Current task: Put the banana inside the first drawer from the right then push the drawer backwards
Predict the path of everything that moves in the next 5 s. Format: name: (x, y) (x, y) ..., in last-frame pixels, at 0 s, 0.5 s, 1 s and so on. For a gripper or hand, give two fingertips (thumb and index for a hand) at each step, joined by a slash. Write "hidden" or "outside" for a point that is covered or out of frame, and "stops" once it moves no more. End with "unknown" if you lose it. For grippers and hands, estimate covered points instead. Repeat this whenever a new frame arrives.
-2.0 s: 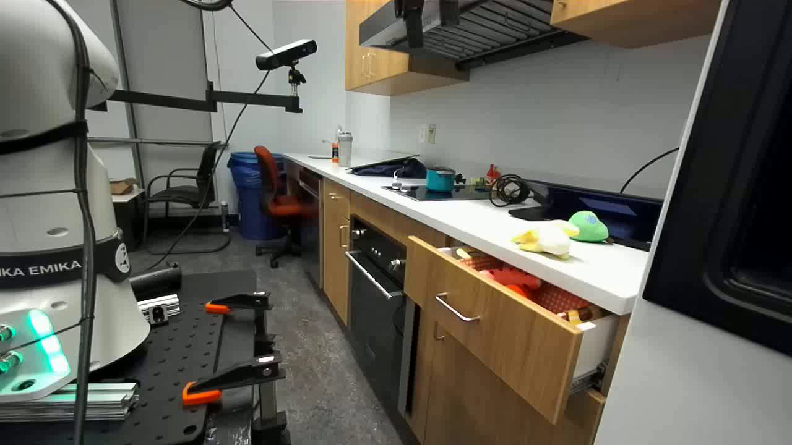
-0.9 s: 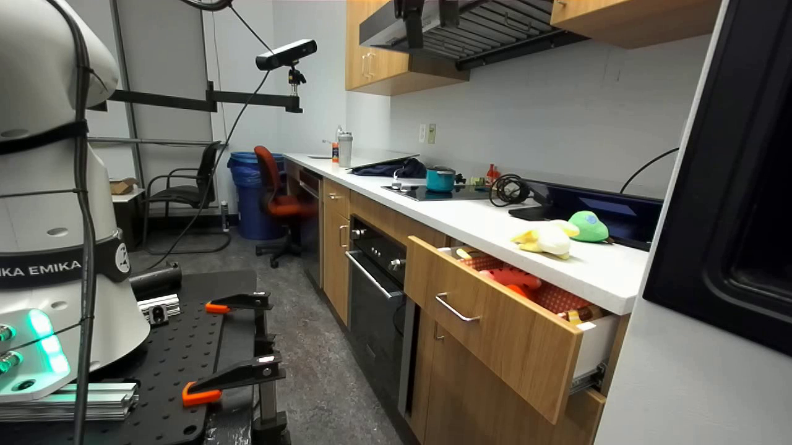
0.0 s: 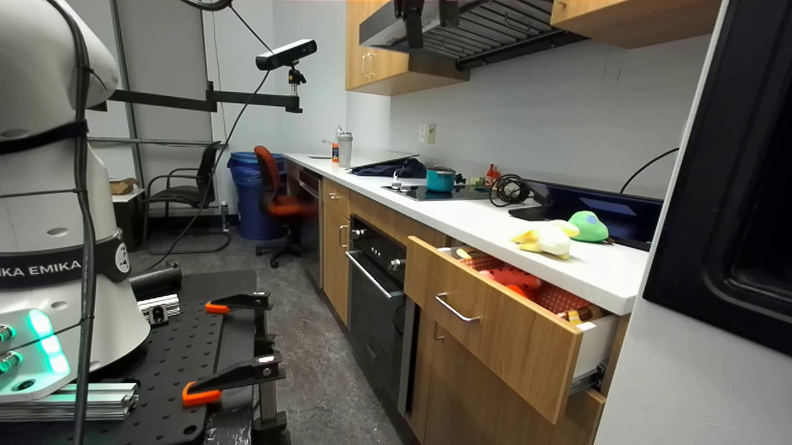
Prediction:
operator's hand: outside outside outside outside outside outside outside (109, 125)/(137, 127) (123, 138)/(154, 140) (133, 150)/(164, 150) (139, 164)/(170, 163)
gripper: (450, 25)/(418, 48) (449, 27)/(418, 49) (441, 58)/(411, 74) (417, 110)/(392, 114) (392, 155)/(374, 151) (391, 188)/(386, 187) (412, 207)/(412, 207) (446, 226)/(445, 226) (477, 240)/(477, 240) (493, 255)/(492, 254) (497, 258)/(497, 258)

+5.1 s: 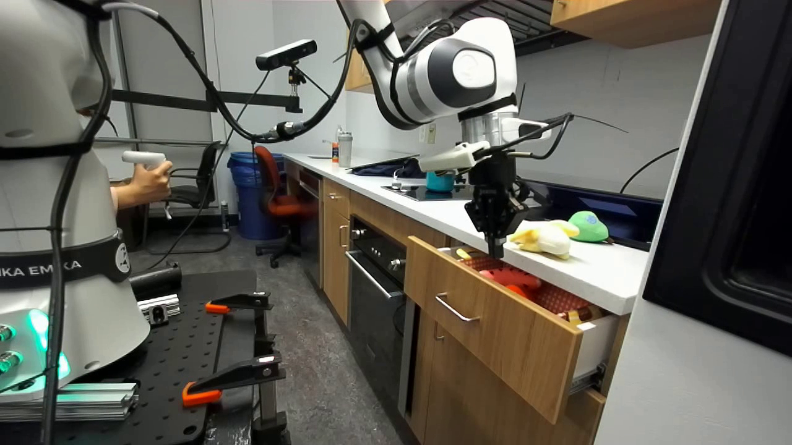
operator's hand: (140, 166)/(171, 164) (122, 188)/(135, 184) outside (106, 151)/(128, 167) (104, 141)/(124, 143) (113, 140)/(137, 152) (125, 151)/(150, 162) (128, 153)/(149, 165) (115, 147)/(132, 161) (97, 142)/(109, 157) outside
gripper: (498, 258)/(497, 258) (499, 258)/(498, 258) (499, 258)/(499, 258) (531, 248)/(515, 245) (563, 235)/(522, 231) (549, 208)/(511, 204) (532, 225)/(498, 216) (538, 236)/(515, 230) (537, 232)/(535, 232) (541, 235)/(540, 235) (518, 228)/(517, 227)

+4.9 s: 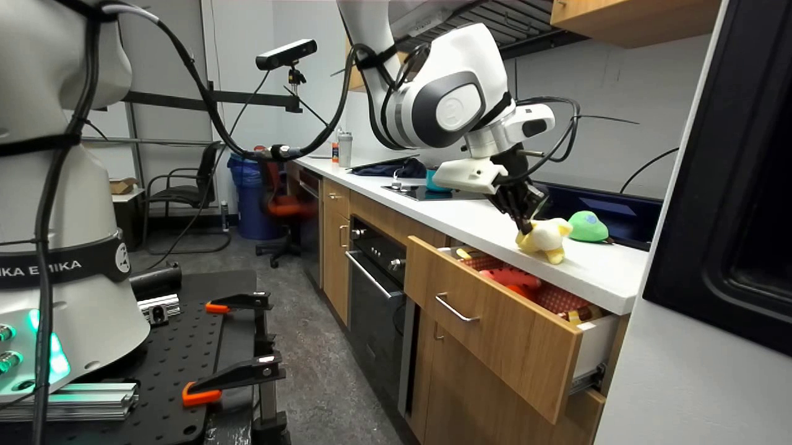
yellow and white plush banana: (544, 237) (517, 232) (493, 231) (490, 242) (497, 251) (508, 274) (512, 283) stops
gripper: (527, 231)/(526, 231) (495, 218)/(494, 218) (478, 222)/(477, 222) (472, 233)/(471, 232) (484, 240)/(483, 240) (493, 252)/(477, 248) (515, 253)/(476, 245) (526, 246)/(485, 239) (521, 231)/(478, 226) (489, 233)/(451, 227) (450, 257)/(423, 248)

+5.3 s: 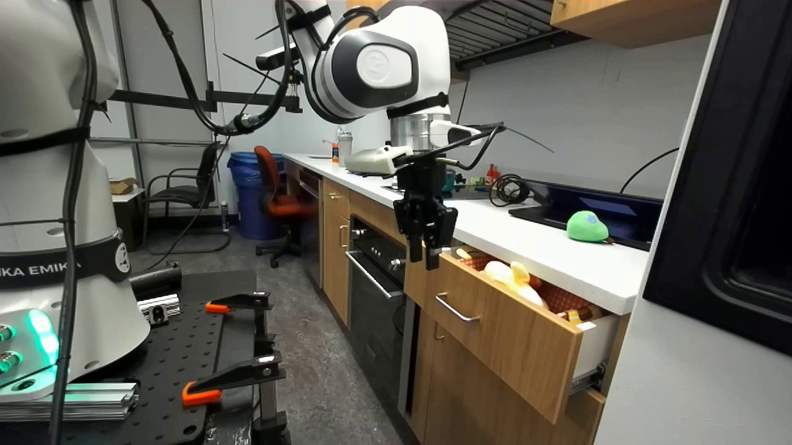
yellow and white plush banana: (512, 283) (512, 283) (512, 283) (512, 283) (512, 283) (516, 283) (522, 283) (529, 282) (529, 282) (526, 282) (522, 282)
wooden drawer with metal handle: (502, 319) (502, 319) (502, 319) (502, 319) (502, 319) (505, 318) (512, 317) stops
operator's hand: outside outside outside (118, 200)/(127, 216) (121, 198)/(132, 218) (123, 191)/(137, 206) (125, 183)/(141, 195) (124, 179)/(142, 193) outside outside outside
gripper: (433, 268)/(417, 261) (417, 285)/(416, 285) (430, 300)/(430, 300) (456, 312)/(456, 312) (469, 321)/(469, 321) (484, 321)/(484, 321) (502, 303)/(501, 303) (508, 290)/(507, 290) (508, 290)/(508, 290) (500, 279)/(500, 279) (484, 247)/(484, 246)

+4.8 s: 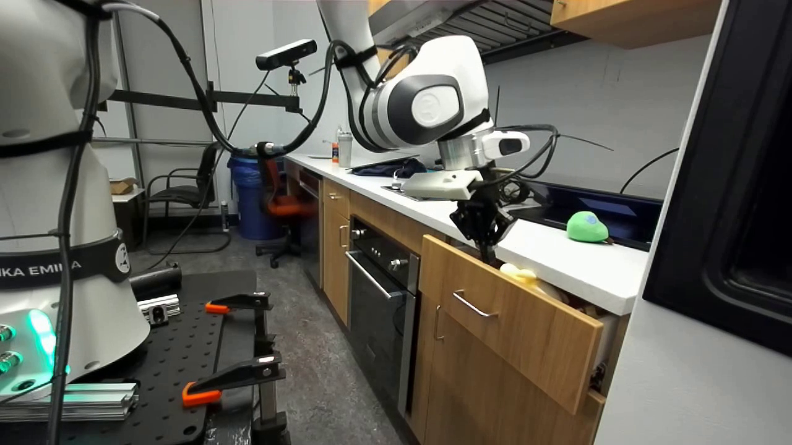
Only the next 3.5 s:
gripper: (490, 261)/(490, 261) (475, 223)/(475, 223) (470, 184)/(469, 184) (472, 169)/(458, 170) (472, 169)/(458, 171) (487, 162)/(453, 167) (478, 140)/(432, 150) (473, 133)/(427, 144)

